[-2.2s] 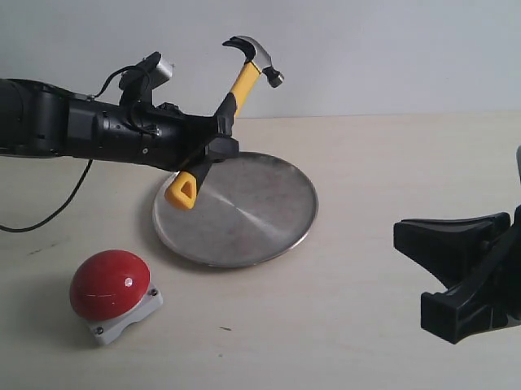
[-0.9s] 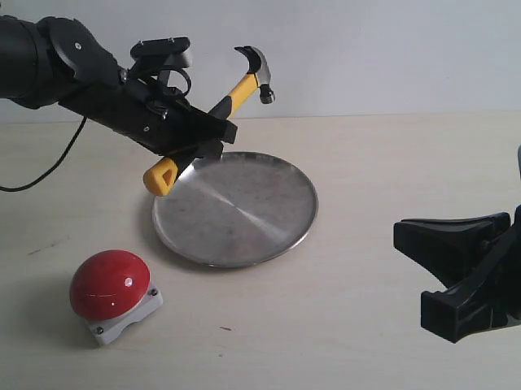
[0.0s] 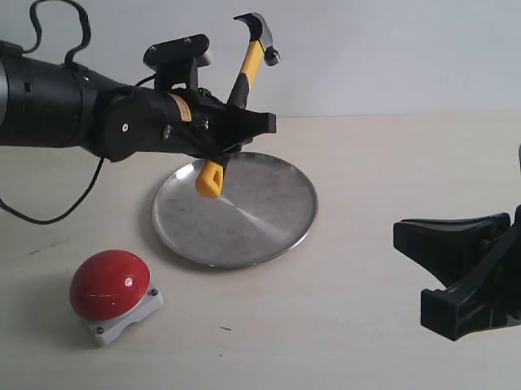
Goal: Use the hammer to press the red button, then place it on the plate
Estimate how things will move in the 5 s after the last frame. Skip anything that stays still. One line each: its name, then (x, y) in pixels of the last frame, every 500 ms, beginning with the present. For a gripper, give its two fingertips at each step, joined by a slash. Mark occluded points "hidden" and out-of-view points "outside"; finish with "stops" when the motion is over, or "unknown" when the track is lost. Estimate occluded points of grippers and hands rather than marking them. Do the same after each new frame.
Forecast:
yellow and black claw hammer: (236, 106) (234, 121) (219, 137) (216, 152) (214, 163) (216, 171) (218, 176) (221, 182) (225, 187) (242, 189) (243, 189)
robot's left gripper: (239, 139)/(256, 137) (245, 152)/(258, 145) (230, 162)/(239, 152) (235, 175)/(243, 165) (227, 186)/(237, 176) (232, 192)/(243, 183) (230, 196)/(241, 187) (235, 205)/(246, 196) (235, 207)/(253, 193) (248, 207)/(268, 191) (264, 170)/(270, 165)

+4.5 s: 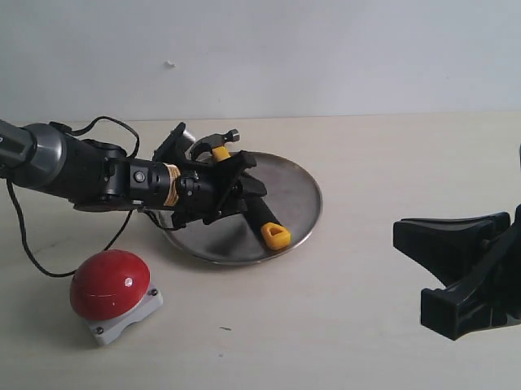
robot's left gripper: (248, 207)/(268, 191) (264, 170)/(270, 165) (241, 153)/(241, 152) (235, 155)/(235, 155) (9, 107)/(10, 107) outside outside outside outside stops

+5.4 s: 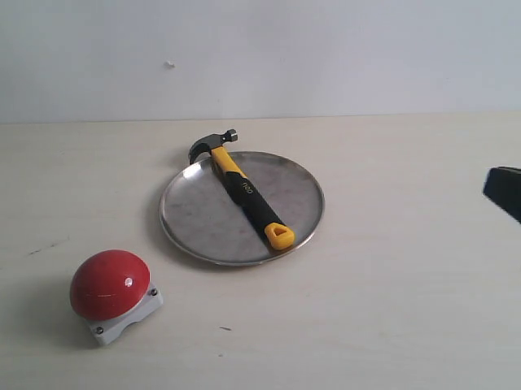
robot's right gripper: (489, 182)/(490, 182) outside outside outside outside stops

